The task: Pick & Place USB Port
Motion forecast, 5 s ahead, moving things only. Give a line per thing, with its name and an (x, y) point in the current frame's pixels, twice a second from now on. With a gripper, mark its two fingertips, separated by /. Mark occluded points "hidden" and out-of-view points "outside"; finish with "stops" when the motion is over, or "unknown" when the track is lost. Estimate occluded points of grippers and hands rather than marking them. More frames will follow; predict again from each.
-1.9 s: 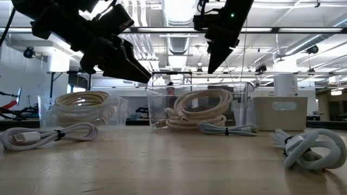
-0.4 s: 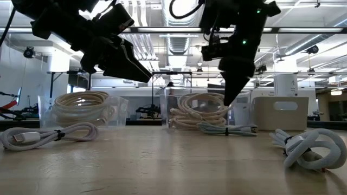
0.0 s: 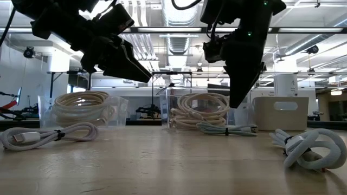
light blue USB cable: (227, 129) (227, 129) (227, 129) (241, 101) (256, 65) (261, 86) hidden hidden hidden hidden hidden
robot's right gripper: (233, 106)/(234, 107) (234, 129)/(236, 128) (233, 134)/(235, 133) (248, 102)/(248, 103) (263, 62)/(263, 62) (259, 92)/(259, 92) (263, 110)/(263, 110) (262, 119)/(262, 117) (257, 89)/(258, 88) (246, 43)/(244, 46) (262, 42)/(247, 47)

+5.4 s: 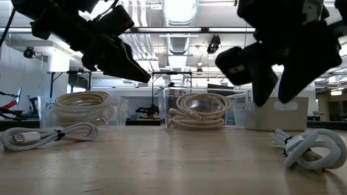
white USB cable: (310, 149) (292, 147) (274, 137) (257, 92) (259, 66) (268, 83) hidden hidden hidden hidden hidden
robot's left gripper: (148, 77)/(148, 78) (148, 77)/(148, 78) (148, 77)/(148, 79) (148, 76)/(148, 78) (149, 76)/(148, 79) (149, 76)/(148, 79) (149, 76)/(148, 79) (149, 76)/(148, 79) (149, 76)/(148, 79) (140, 88)/(140, 88) (113, 100)/(114, 95)
robot's right gripper: (277, 99)/(260, 102) (296, 139)/(278, 139) (303, 147)/(299, 147) (270, 87)/(269, 87) (273, 58)/(273, 58) (278, 83)/(278, 83) (282, 104)/(282, 104) (280, 114)/(280, 114) (281, 115)/(279, 112) (275, 102)/(274, 99) (241, 69)/(243, 70)

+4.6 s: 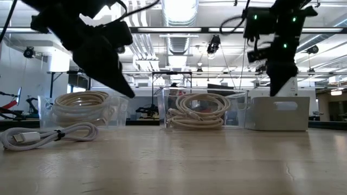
lavender USB cable: (48, 136) (48, 136) (44, 136) (41, 136) (89, 123) (146, 85) (157, 77) (157, 78) (156, 78) (160, 84) (163, 87)
robot's left gripper: (132, 94)/(132, 93) (108, 102)/(108, 96) (86, 127)/(87, 123) (81, 136)/(81, 133) (123, 113)/(122, 112) (173, 60)/(173, 60) (172, 60)/(172, 60) (173, 59)/(173, 59) (172, 59)/(173, 59) (172, 60)/(172, 60) (171, 61)/(171, 61)
robot's right gripper: (272, 97)/(272, 94) (234, 65)/(235, 65) (220, 71)/(220, 71) (208, 62)/(208, 61) (203, 58)/(203, 59) (190, 68)/(187, 72) (179, 70)/(176, 75) (176, 66)/(174, 70) (176, 68)/(176, 68) (179, 75)/(179, 75) (180, 76)/(180, 76)

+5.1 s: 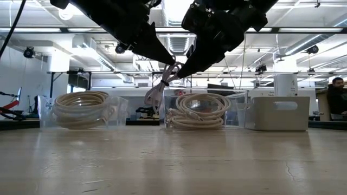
lavender USB cable: (163, 87) (170, 90) (206, 76) (241, 64) (260, 67) (266, 80) (271, 94) (274, 104) (274, 106) (272, 104) (270, 102)
robot's right gripper: (180, 76)/(180, 76) (185, 79)/(185, 79) (217, 57)/(217, 57) (256, 58)/(256, 58) (276, 65)/(276, 65) (280, 75)/(280, 75) (281, 87)/(281, 87) (284, 99)/(284, 99) (286, 100)/(286, 100) (282, 99)/(282, 99) (279, 97)/(279, 97)

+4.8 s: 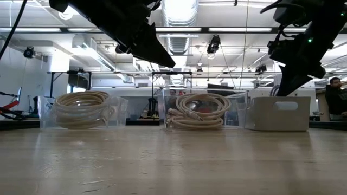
robot's left gripper: (168, 64)/(172, 64) (168, 64)/(172, 64) (168, 64)/(172, 64) (168, 64)/(172, 64) (168, 64)/(172, 64) (168, 64)/(172, 64) (168, 64)/(172, 64) (168, 64)/(172, 64) (168, 65)/(172, 65) (166, 64)/(170, 66) (138, 36)/(143, 37)
robot's right gripper: (280, 97)/(280, 97) (280, 97)/(280, 97) (280, 97)/(280, 97) (278, 97)/(278, 97) (274, 95)/(277, 96) (272, 93)/(275, 93) (266, 85)/(269, 85) (262, 80)/(265, 80) (253, 74)/(256, 75) (241, 63)/(242, 63) (235, 47)/(237, 48)

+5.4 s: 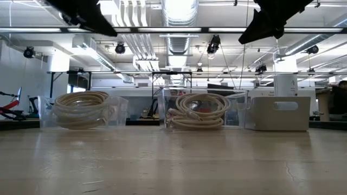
robot's left gripper: (111, 33)/(115, 33) (94, 44)/(98, 43) (86, 39)/(89, 36) (80, 47)/(82, 43) (79, 45)/(80, 41) (83, 36)/(83, 31) (83, 35)/(83, 30) (83, 40)/(83, 36) (83, 54)/(83, 52) (83, 55)/(83, 54) (84, 56)/(83, 55)
robot's right gripper: (240, 42)/(241, 43) (246, 46)/(248, 47) (257, 43)/(258, 45) (262, 36)/(262, 39) (269, 34)/(269, 36) (274, 34)/(274, 36) (271, 36)/(270, 39) (269, 41)/(268, 43) (269, 50)/(268, 52) (274, 52)/(271, 53) (273, 59)/(270, 61)

